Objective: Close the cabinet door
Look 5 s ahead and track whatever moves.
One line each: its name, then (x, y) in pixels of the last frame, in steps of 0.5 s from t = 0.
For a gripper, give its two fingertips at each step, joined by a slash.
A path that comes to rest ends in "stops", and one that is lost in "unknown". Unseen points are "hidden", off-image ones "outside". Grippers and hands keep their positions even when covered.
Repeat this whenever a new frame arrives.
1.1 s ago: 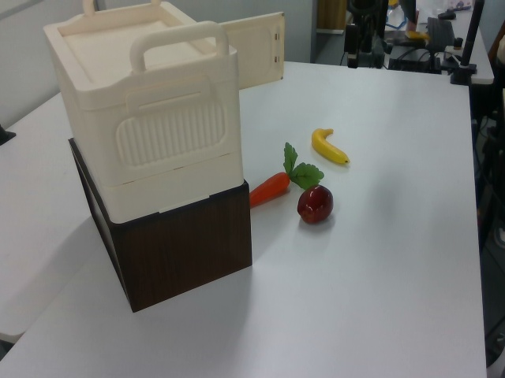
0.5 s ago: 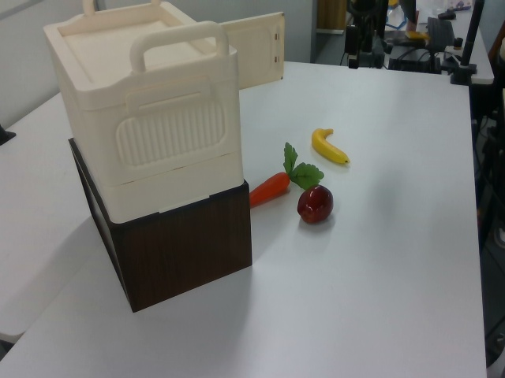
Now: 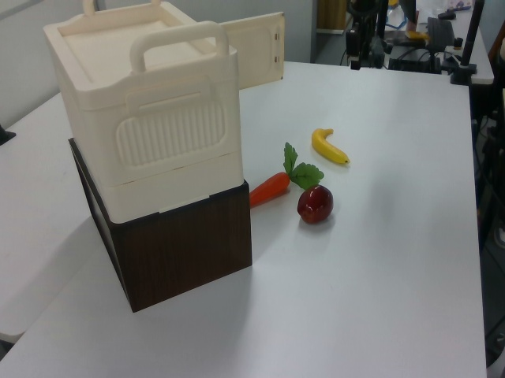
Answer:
cream cabinet door: (232, 56) (232, 56) (232, 56) (232, 56) (234, 57) (239, 62) (239, 72) (229, 82) (212, 90) (210, 91) hidden
gripper: (364, 59)/(356, 69) (357, 63)/(357, 63) (316, 14)/(316, 14) outside (257, 8)/(257, 8) (254, 32)/(254, 32) (254, 51)/(253, 51) (245, 66)/(245, 66) (235, 68)/(235, 68) (220, 73)/(220, 73) (219, 75)/(219, 75)

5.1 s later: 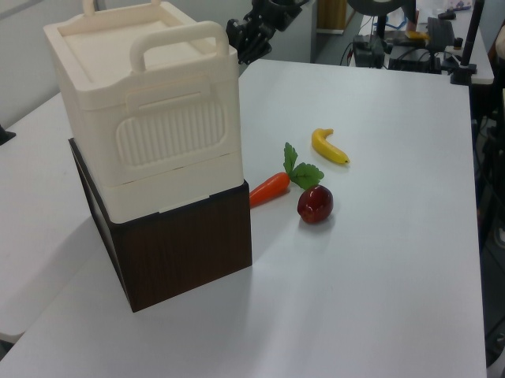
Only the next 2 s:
gripper: (219, 75)/(219, 75) (224, 77)/(224, 77) (284, 78)/(283, 78) (336, 67)/(336, 67) (358, 64)/(358, 66)

